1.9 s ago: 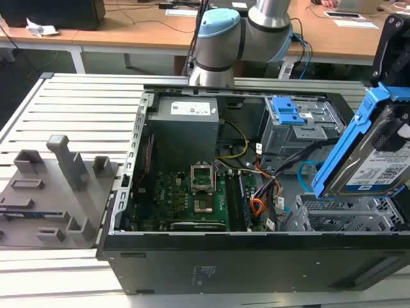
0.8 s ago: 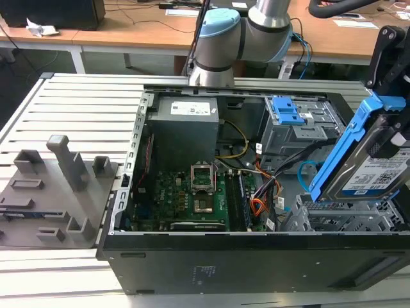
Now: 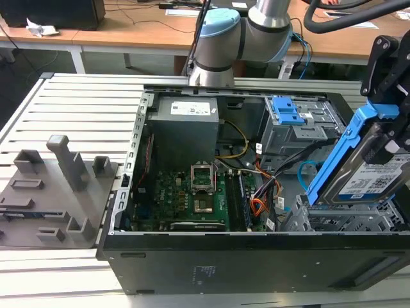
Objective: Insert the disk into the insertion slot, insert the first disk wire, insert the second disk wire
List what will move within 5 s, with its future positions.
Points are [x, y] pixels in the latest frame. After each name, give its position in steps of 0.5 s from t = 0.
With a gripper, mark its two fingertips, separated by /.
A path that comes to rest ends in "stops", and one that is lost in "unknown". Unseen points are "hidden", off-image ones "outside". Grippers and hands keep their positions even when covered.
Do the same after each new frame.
hard disk in blue caddy: [373, 157] [372, 160] [370, 161] [368, 163] [366, 166] [364, 168] [364, 168] [364, 162] [362, 163] [359, 169] [356, 174]
gripper: [361, 142]/[372, 160] [359, 144]/[371, 162] [358, 146]/[369, 164] [357, 147]/[368, 165] [354, 151]/[365, 169] [352, 155]/[362, 172] [353, 153]/[363, 171] [353, 145]/[363, 161] [352, 146]/[362, 162] [349, 150]/[358, 166] [344, 158]/[352, 174]

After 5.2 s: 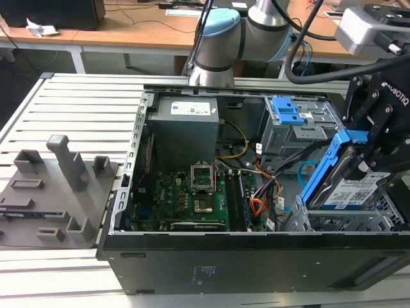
hard disk in blue caddy: [354, 176] [353, 178] [351, 181] [349, 183] [348, 185] [341, 197] [334, 209] [327, 221] [324, 226] stops
gripper: [342, 160]/[350, 176] [340, 163]/[348, 179] [338, 166]/[346, 182] [336, 169]/[344, 185] [336, 170]/[344, 185] [336, 169]/[344, 186] [334, 163]/[347, 191] [332, 166]/[346, 193] [333, 169]/[343, 191] [335, 180]/[337, 184] [334, 187]/[334, 187]

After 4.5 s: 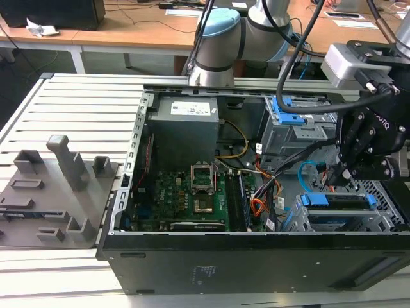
gripper: [335, 180]/[337, 184] [334, 187]/[334, 187] [339, 189]/[340, 189] [340, 189]/[340, 189] [340, 189]/[340, 189] [345, 188]/[346, 189] [348, 185]/[348, 185] [355, 176]/[355, 176] [355, 176]/[355, 176] [351, 168]/[360, 184] [345, 158]/[353, 172]

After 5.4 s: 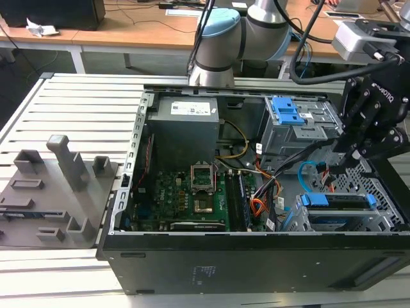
black power connector with orange and red wires: [335, 170] [335, 170] [335, 170] [335, 170] [335, 170] [335, 170] [334, 171] [334, 172] [335, 173] [337, 175] [339, 178]
gripper: [339, 152]/[346, 166] [338, 148]/[345, 161] [337, 150]/[344, 163] [337, 151]/[344, 164] [336, 154]/[343, 166] [335, 158]/[341, 171] [333, 162]/[339, 175] [335, 167]/[337, 170] [335, 167]/[336, 170] [338, 168]/[340, 171] [342, 175]/[344, 178]

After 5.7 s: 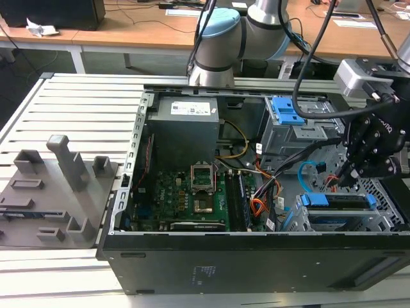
black power connector with orange and red wires: [342, 181] [345, 185] [347, 188] [348, 190] [350, 191] [351, 193] stops
gripper: [344, 178]/[346, 181] [345, 181]/[346, 184] [348, 186]/[349, 189] [350, 188]/[351, 191] [351, 189]/[352, 192] [351, 190]/[353, 194] [352, 192]/[354, 195] [352, 193]/[354, 196] [352, 190]/[356, 197] [361, 179]/[365, 187] [370, 167]/[375, 175]

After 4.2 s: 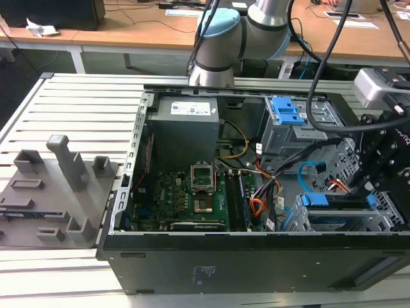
gripper: [354, 187]/[358, 195] [365, 174]/[369, 181] [371, 166]/[375, 174] [373, 170]/[373, 170] [372, 170]/[372, 170] [361, 173]/[362, 173] [349, 177]/[349, 177] [345, 181]/[345, 181] stops

